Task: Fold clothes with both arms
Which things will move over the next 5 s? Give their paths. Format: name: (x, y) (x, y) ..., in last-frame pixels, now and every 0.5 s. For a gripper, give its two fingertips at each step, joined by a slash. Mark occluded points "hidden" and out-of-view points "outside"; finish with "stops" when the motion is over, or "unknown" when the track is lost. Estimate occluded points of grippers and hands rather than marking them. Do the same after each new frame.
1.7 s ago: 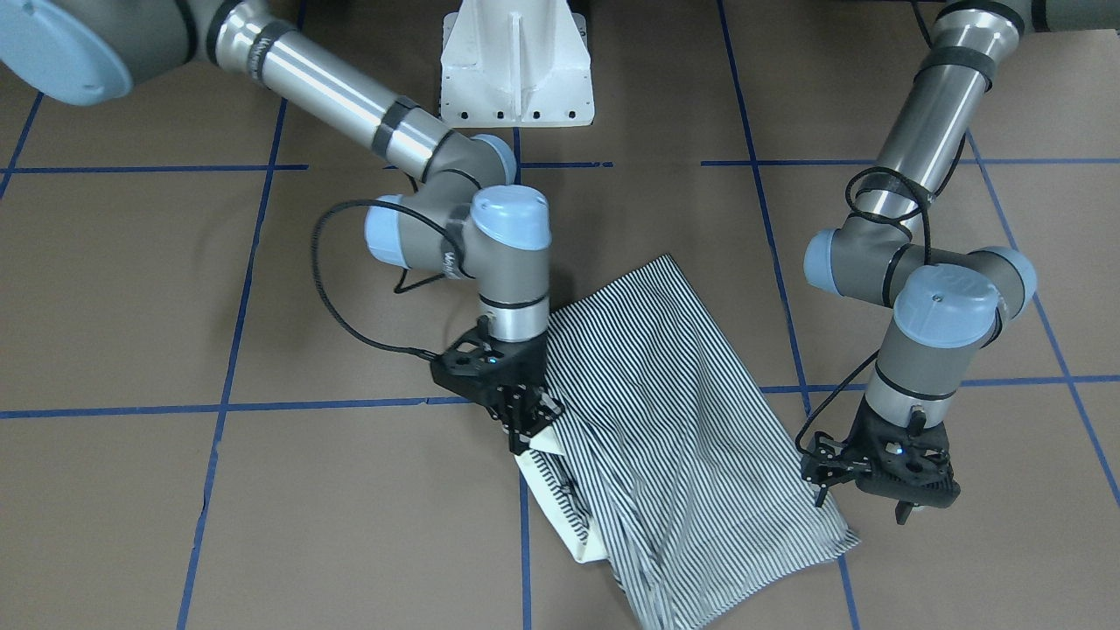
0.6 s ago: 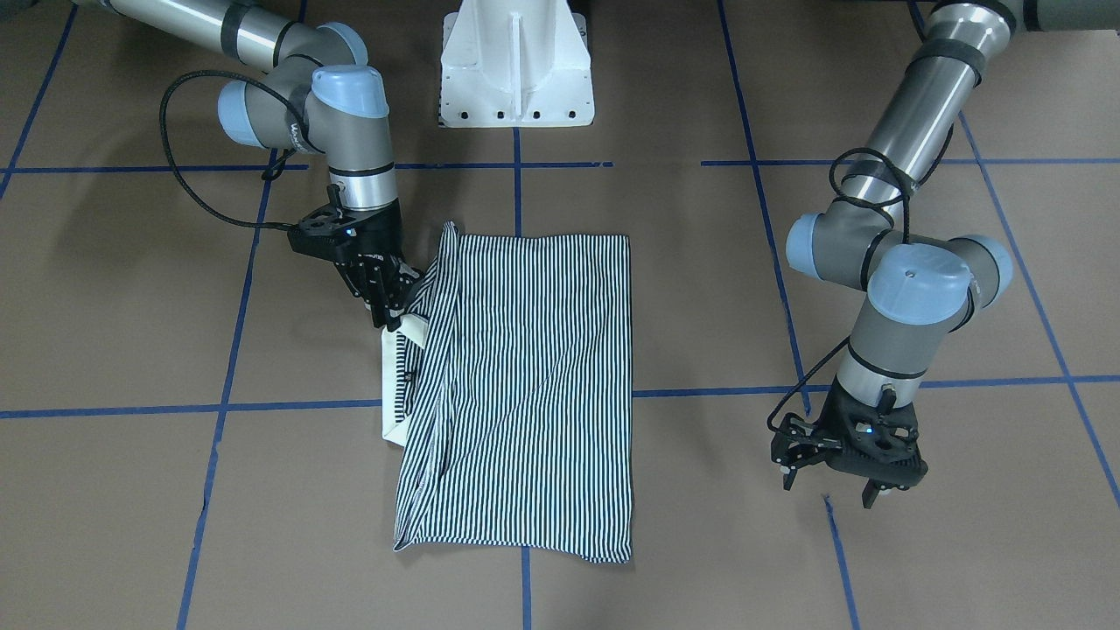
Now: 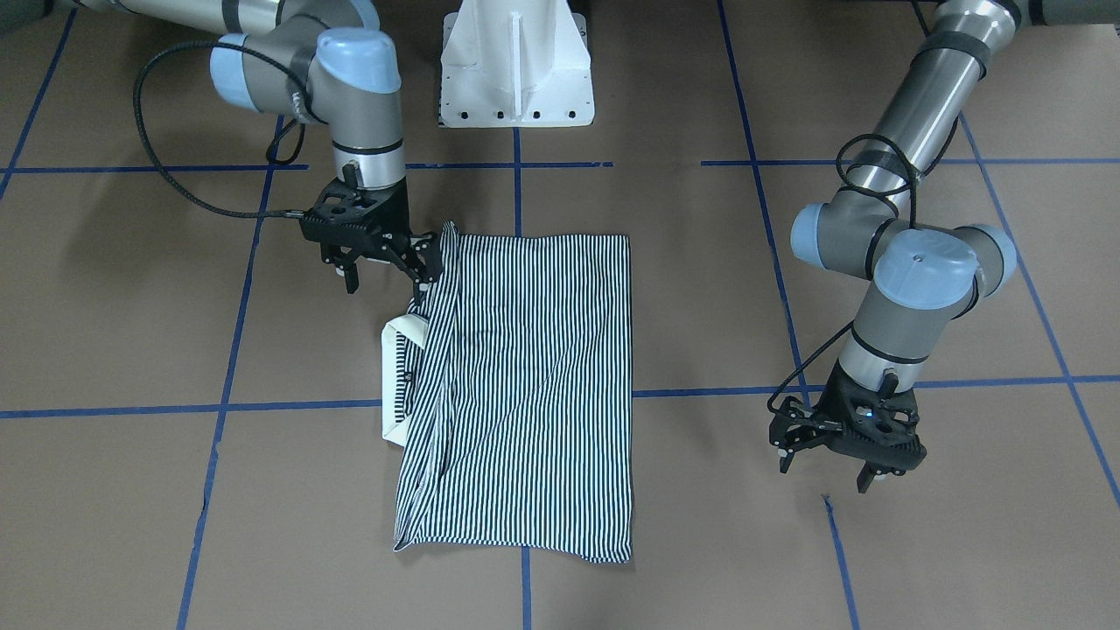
robot's left gripper: (858, 489)/(786, 470) (855, 483)/(784, 464) (854, 482)/(783, 463) (849, 480)/(778, 461) (848, 480)/(777, 461) (847, 480)/(777, 461) (842, 477)/(772, 458) (771, 425)/(706, 409) (673, 287)/(618, 274) (623, 240)/(593, 240) (611, 233)/(592, 235)
robot's right gripper: (418, 305)/(358, 294) (463, 259)/(400, 251) (467, 225)/(430, 225) (454, 226)/(444, 226) (442, 233)/(440, 233) (410, 217)/(409, 217) (437, 200)/(396, 199) (447, 203)/(389, 212) (419, 217)/(365, 225) (415, 223)/(361, 230) (414, 225)/(360, 231)

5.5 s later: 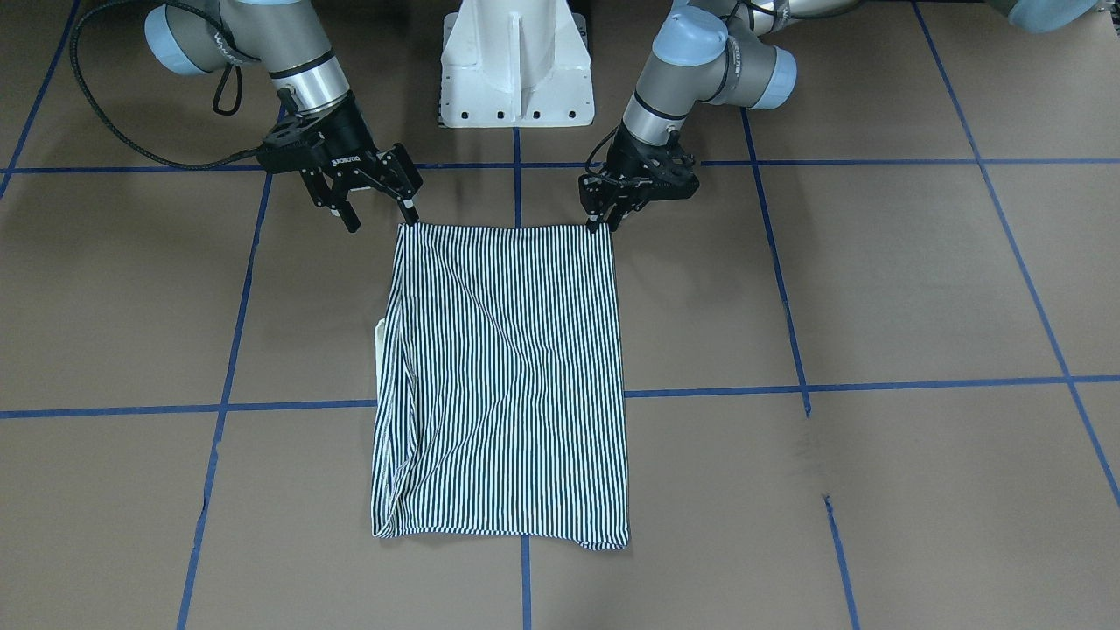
striped shirt with white collar: (502, 385) (502, 385) (502, 385) (502, 385) (502, 385) (502, 385) (503, 380) (504, 376) (505, 365) (508, 346) (511, 327)
robot's left gripper: (608, 230)/(590, 232) (599, 231)/(598, 231) (597, 229)/(596, 229) (594, 227)/(593, 227) (593, 226)/(592, 226) (593, 226)/(592, 226) (593, 226)/(592, 226) (591, 221)/(590, 221) (593, 162)/(592, 162) (611, 88)/(610, 88) (614, 179)/(613, 179)
robot's right gripper: (414, 226)/(360, 232) (413, 227)/(360, 232) (439, 240)/(394, 231) (455, 262)/(415, 244) (459, 258)/(423, 240) (456, 255)/(424, 239) (441, 250)/(439, 249) (442, 249)/(440, 248) (437, 204)/(436, 203) (413, 134)/(411, 134) (435, 200)/(433, 200)

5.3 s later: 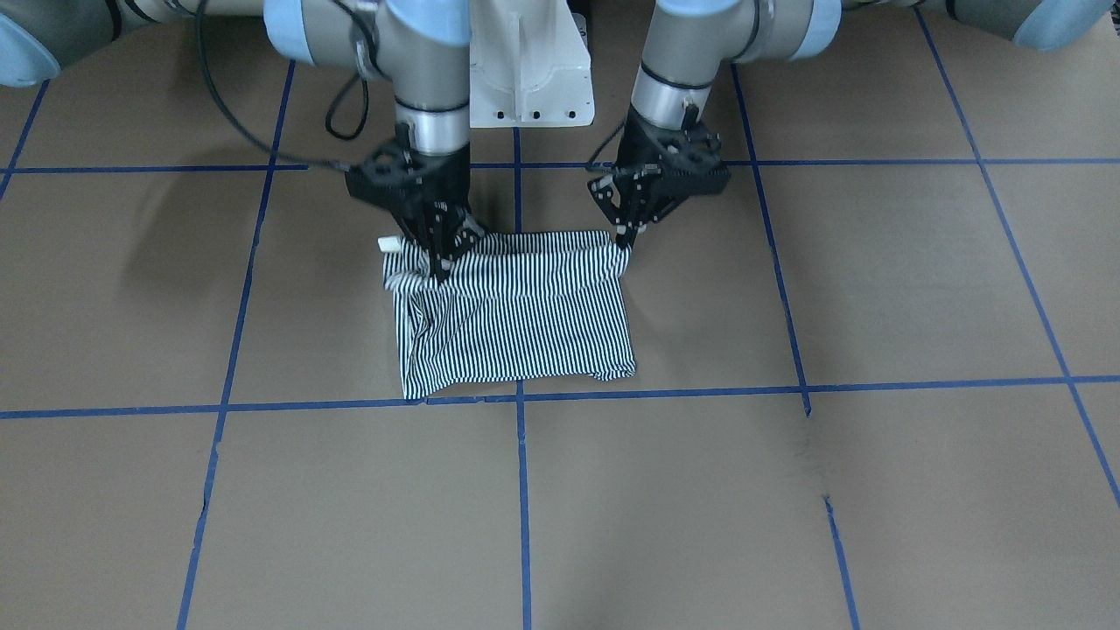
striped shirt with white collar: (513, 313) (513, 317) (514, 320) (514, 324) (513, 328) stops
robot's left gripper: (623, 247)/(623, 247) (625, 303)/(624, 303) (636, 316)/(620, 316) (703, 329)/(638, 317) (710, 331)/(643, 318) (710, 330)/(643, 317) (709, 330)/(643, 318) (673, 322)/(610, 316) (630, 312)/(572, 310) (639, 340)/(580, 340) (694, 419)/(630, 419)
robot's right gripper: (443, 282)/(441, 281) (449, 355)/(447, 354) (467, 365)/(440, 355) (510, 343)/(448, 329) (516, 325)/(455, 317) (497, 369)/(435, 360) (428, 471)/(359, 457) (409, 482)/(334, 471) (403, 471)/(329, 460) (405, 465)/(332, 454) (403, 452)/(331, 442)

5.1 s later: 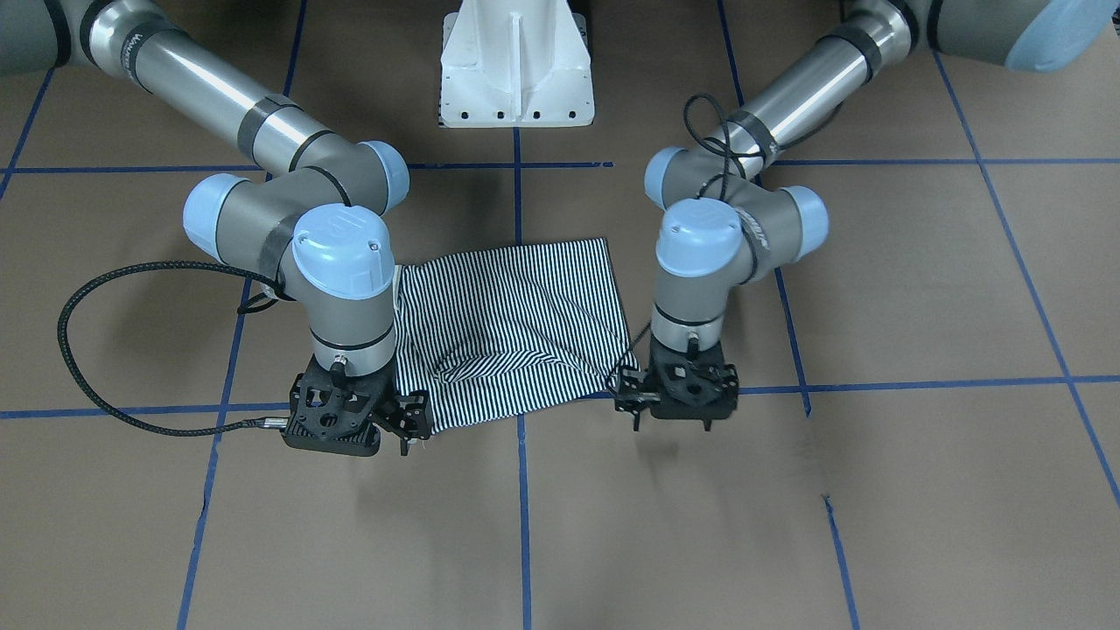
robot's left gripper: (703, 427)/(638, 427) (712, 418)/(644, 412) (770, 320)/(695, 305) (981, 258)/(891, 236) outside/(1102, 205) outside outside outside outside stops
robot's right gripper: (403, 450)/(331, 441) (394, 429)/(322, 421) (279, 383)/(199, 382) outside outside outside outside outside stops

